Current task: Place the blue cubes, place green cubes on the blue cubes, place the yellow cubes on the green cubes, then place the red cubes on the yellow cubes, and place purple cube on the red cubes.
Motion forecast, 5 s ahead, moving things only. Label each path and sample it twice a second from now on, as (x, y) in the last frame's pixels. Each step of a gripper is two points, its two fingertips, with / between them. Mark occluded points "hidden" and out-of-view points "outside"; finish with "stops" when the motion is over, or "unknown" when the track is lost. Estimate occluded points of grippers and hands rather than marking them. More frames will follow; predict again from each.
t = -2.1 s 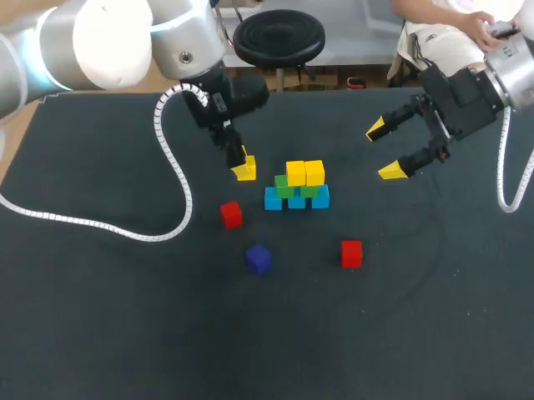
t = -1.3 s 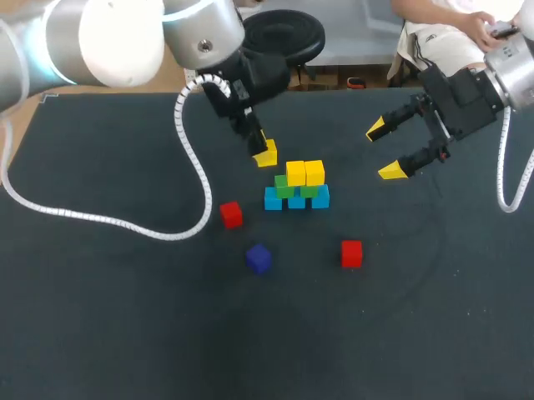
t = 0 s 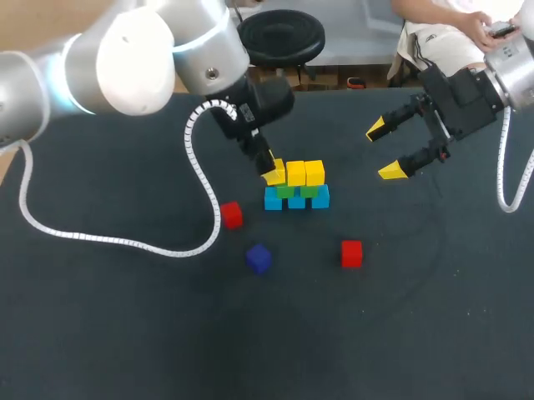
robot's left gripper: (270, 167)/(272, 177) (272, 168)/(274, 178) (275, 167)/(277, 177) (274, 167)/(276, 178) (276, 168)/(277, 178) (277, 170)/(278, 180) (276, 170)/(277, 180) (275, 171)/(277, 181) (276, 163)/(279, 183) (274, 148)/(279, 178) (270, 138)/(271, 172)

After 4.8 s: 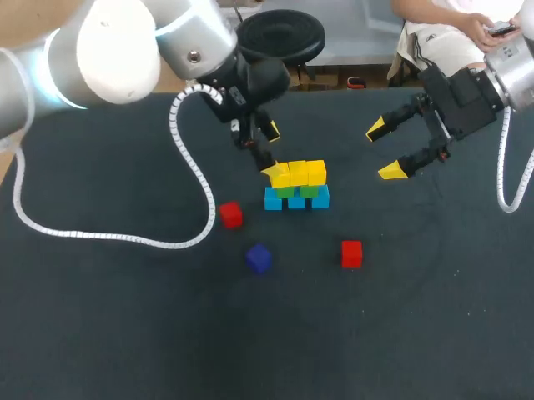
robot's left gripper: (274, 139)/(276, 172) (267, 133)/(266, 170) (257, 133)/(258, 171) (240, 141)/(240, 177) (232, 140)/(232, 175) (229, 129)/(229, 162) (233, 124)/(232, 155) stops
robot's right gripper: (381, 173)/(370, 138) (381, 173)/(370, 138) (381, 173)/(370, 138) (381, 173)/(370, 138) (381, 173)/(370, 138) (381, 173)/(370, 138) (381, 173)/(370, 138) (373, 193)/(360, 158) (404, 248)/(394, 212) (411, 264)/(403, 222) (410, 266)/(404, 223)

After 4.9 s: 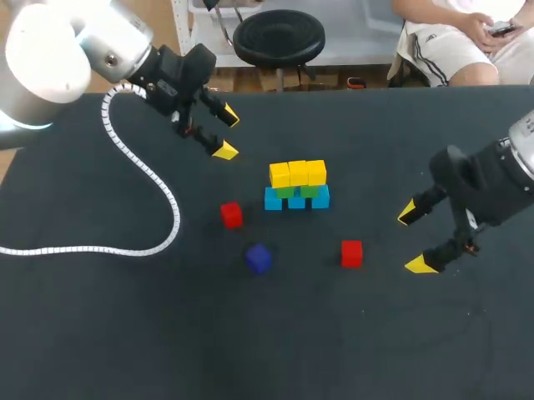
robot's right gripper: (410, 266)/(404, 223) (403, 295)/(396, 253) (391, 290)/(380, 246) (374, 289)/(365, 247) (367, 286)/(358, 243) (369, 282)/(358, 240) (361, 278)/(350, 238) (373, 277)/(362, 236) (365, 280)/(357, 238) (365, 282)/(355, 241) (367, 278)/(357, 237)

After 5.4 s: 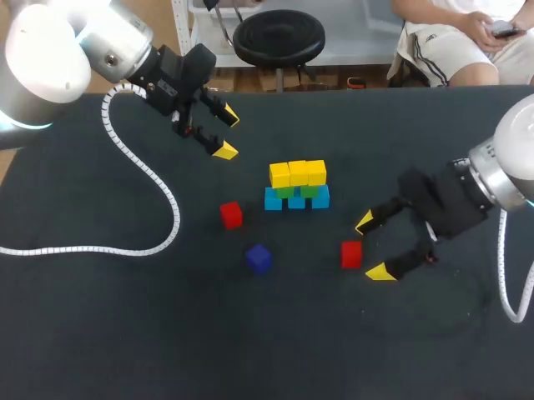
red cube: (351, 255) (351, 255) (351, 255) (351, 255) (352, 260) (352, 267) stops
robot's right gripper: (370, 274)/(361, 232) (362, 273)/(352, 235) (361, 277)/(350, 238) (359, 273)/(351, 242) (356, 263)/(353, 250) (357, 268)/(352, 253) (356, 271)/(350, 256) (358, 275)/(349, 253) (365, 285)/(353, 244) (360, 286)/(348, 244) (359, 285)/(347, 246)

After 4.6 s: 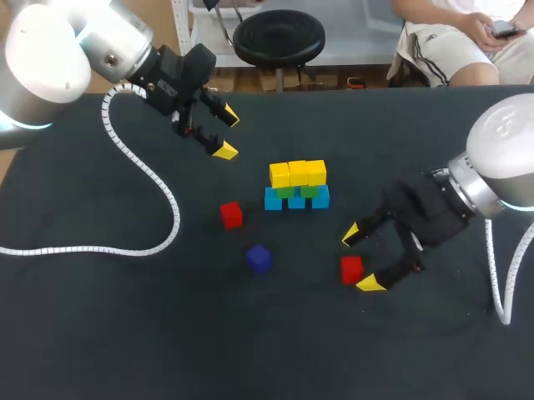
red cube: (351, 270) (351, 270) (351, 270) (354, 248) (356, 243) (355, 240) (348, 227) (331, 196) (323, 183) (320, 176) (319, 171)
robot's right gripper: (360, 285)/(347, 244) (357, 283)/(347, 249) (356, 275)/(351, 261) (357, 253)/(353, 238) (360, 248)/(355, 232) (360, 248)/(356, 232) (353, 233)/(348, 217) (334, 203)/(330, 187) (322, 186)/(320, 171) (322, 180)/(319, 165) (320, 176)/(317, 162)

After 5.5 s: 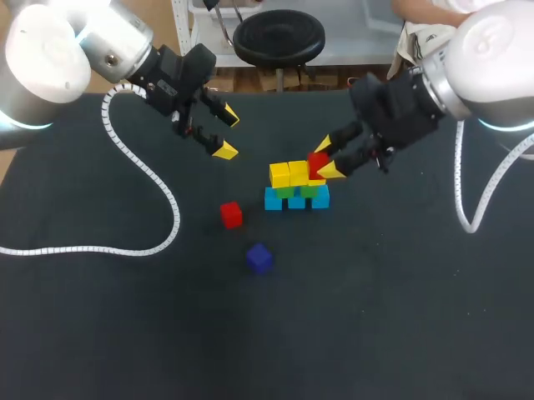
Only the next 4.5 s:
red cube: (319, 166) (315, 168) (315, 169) (314, 168) (314, 164) (311, 163) stops
robot's right gripper: (321, 172)/(318, 157) (318, 174)/(315, 160) (318, 175)/(316, 161) (316, 173)/(314, 160) (316, 170)/(314, 157) (314, 169)/(312, 156) stops

